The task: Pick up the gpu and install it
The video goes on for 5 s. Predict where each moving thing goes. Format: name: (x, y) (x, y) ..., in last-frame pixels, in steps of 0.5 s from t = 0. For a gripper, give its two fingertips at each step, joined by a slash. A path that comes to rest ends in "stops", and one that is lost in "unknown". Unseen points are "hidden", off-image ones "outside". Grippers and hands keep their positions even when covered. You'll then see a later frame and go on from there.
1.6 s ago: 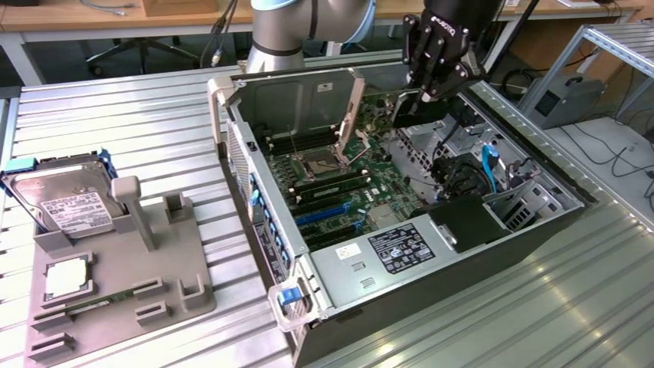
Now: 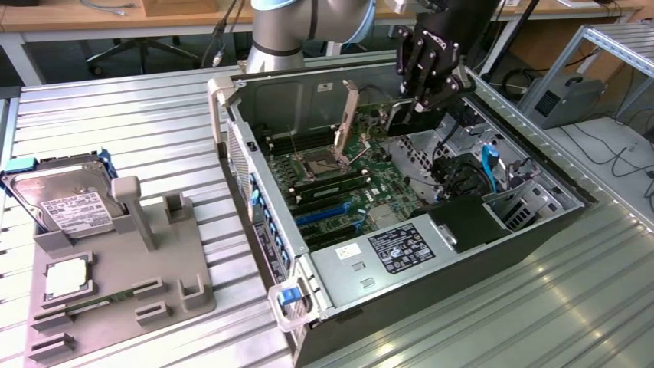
graphics card with metal bracket: (392, 120) (390, 124) (388, 128) (385, 132) (384, 133) (382, 133) (380, 134) (379, 136) (378, 138) stops
black two-finger gripper: (419, 111)/(415, 105) (416, 116)/(412, 110) (414, 121)/(409, 115) (411, 126)/(407, 120) (409, 126)/(405, 120) (407, 127)/(402, 121) (405, 128)/(401, 122) (404, 130)/(400, 124) (403, 133)/(399, 126) stops

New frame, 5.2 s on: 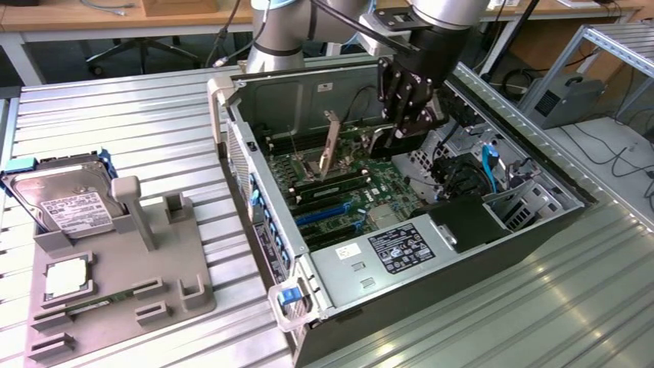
graphics card with metal bracket: (374, 141) (371, 143) (368, 145) (366, 147) (365, 148) (363, 150) (362, 152) (360, 154) (359, 156) stops
black two-finger gripper: (399, 136)/(394, 130) (395, 138)/(391, 132) (392, 140)/(388, 134) (389, 142)/(385, 136) (387, 144)/(383, 138) (385, 146)/(381, 140) (384, 148)/(380, 142) (383, 150)/(379, 144) (381, 152)/(378, 145) stops

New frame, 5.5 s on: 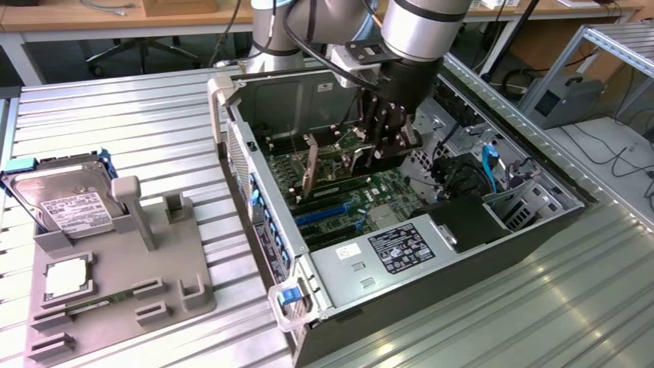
graphics card with metal bracket: (357, 160) (354, 165) (352, 168) (350, 169) (349, 170) (348, 171) (348, 172) (347, 173) (347, 175) stops
black two-finger gripper: (377, 156)/(374, 150) (374, 161)/(371, 155) (372, 165)/(369, 158) (371, 166)/(368, 160) (370, 167)/(367, 161) (369, 168)/(366, 162) (368, 169)/(365, 163) (368, 170)/(365, 164) (366, 173)/(363, 166) stops

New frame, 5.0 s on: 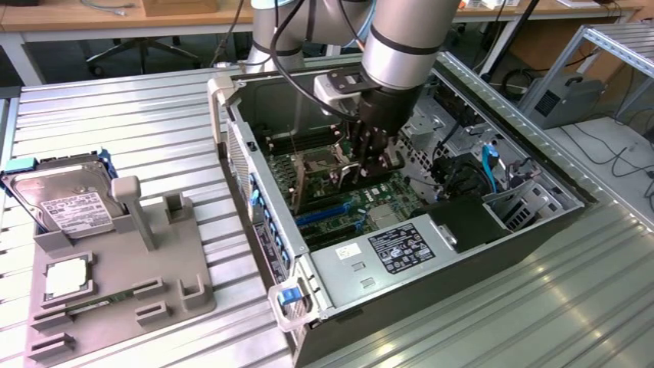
graphics card with metal bracket: (344, 178) (344, 179) (343, 179) (343, 179) (342, 181) (341, 183) (340, 186) (339, 187) stops
black two-finger gripper: (364, 175)/(361, 169) (363, 176)/(360, 170) (363, 176)/(360, 170) (363, 177)/(359, 171) (362, 179)/(359, 172) (360, 181)/(357, 175) (359, 183)/(356, 177) (358, 185)/(355, 179) stops

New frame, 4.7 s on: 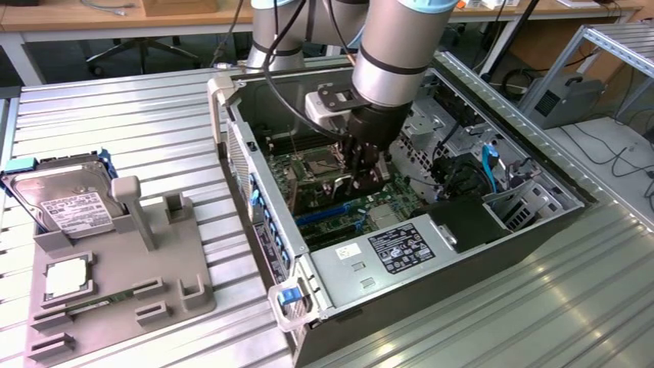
graphics card with metal bracket: (336, 189) (335, 190) (333, 190) (332, 190) (330, 191) (329, 191) (328, 191) (328, 192) stops
black two-finger gripper: (356, 187)/(353, 181) (354, 187)/(351, 181) (352, 188)/(349, 182) (351, 188)/(348, 182) (349, 189)/(346, 182) (348, 189)/(345, 183) (346, 189)/(343, 183) stops

